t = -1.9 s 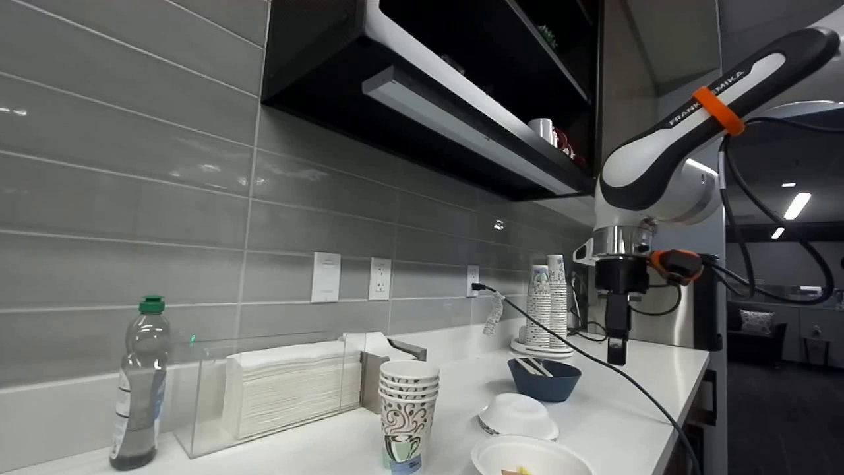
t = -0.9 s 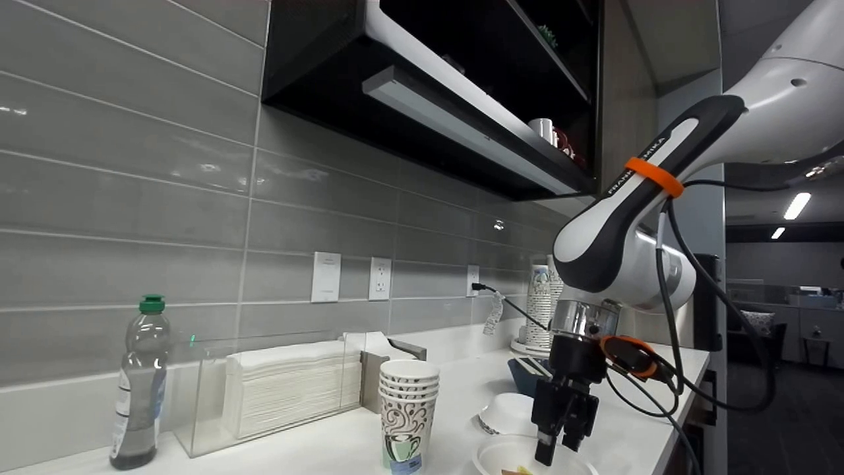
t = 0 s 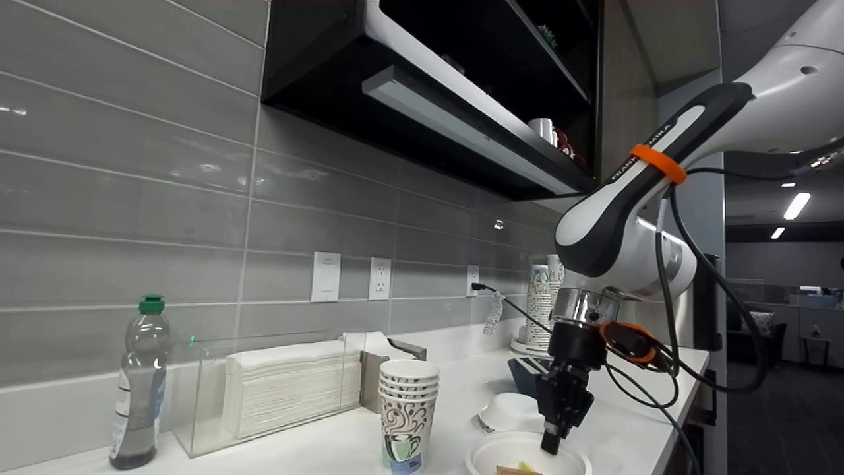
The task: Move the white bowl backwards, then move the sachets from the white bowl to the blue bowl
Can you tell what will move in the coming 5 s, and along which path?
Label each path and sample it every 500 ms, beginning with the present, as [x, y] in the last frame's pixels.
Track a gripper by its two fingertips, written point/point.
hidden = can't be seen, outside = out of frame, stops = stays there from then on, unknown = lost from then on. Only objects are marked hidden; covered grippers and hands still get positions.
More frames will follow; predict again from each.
white bowl: [527, 467] [502, 442] [473, 356] [464, 351] [465, 364] [461, 367] [461, 375] stops
brown and yellow sachets: [518, 472] [500, 453] [470, 356] [463, 352] hidden hidden hidden hidden hidden hidden hidden
gripper: [554, 452]/[551, 452] [535, 428]/[532, 427] [507, 353]/[505, 351] [493, 353]/[491, 351] [490, 371]/[488, 369] [483, 371]/[482, 369] [479, 375]/[477, 372] [487, 377]/[469, 359] [508, 353]/[472, 338] [489, 341]/[453, 340] [491, 341]/[457, 343]

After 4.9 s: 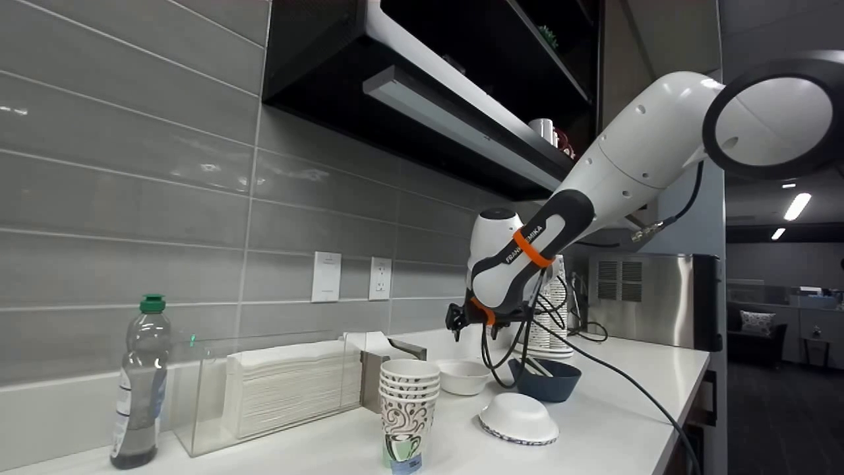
gripper: [491, 335]/[457, 337] [491, 352]/[458, 353] [489, 355]/[457, 355] [488, 358]/[456, 358] [477, 374]/[453, 373] [469, 380]/[458, 380] [461, 378]/[460, 378] [465, 344]/[463, 344] [478, 373]/[459, 373] [473, 374]/[441, 372] [473, 384]/[446, 383]

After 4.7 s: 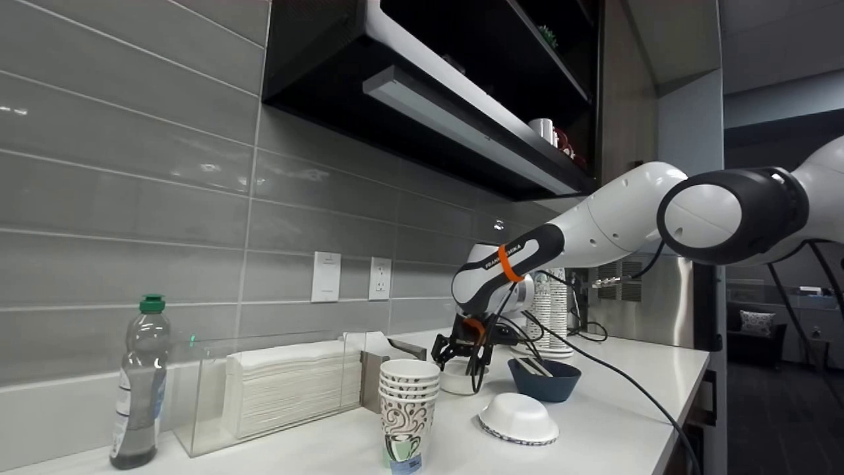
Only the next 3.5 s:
gripper: [472, 377]/[441, 375] [470, 384]/[449, 383] [457, 378]/[453, 378] [458, 351]/[457, 351] [495, 325]/[493, 325] [562, 346]/[547, 343] [601, 355]/[565, 348] [624, 316]/[582, 309]

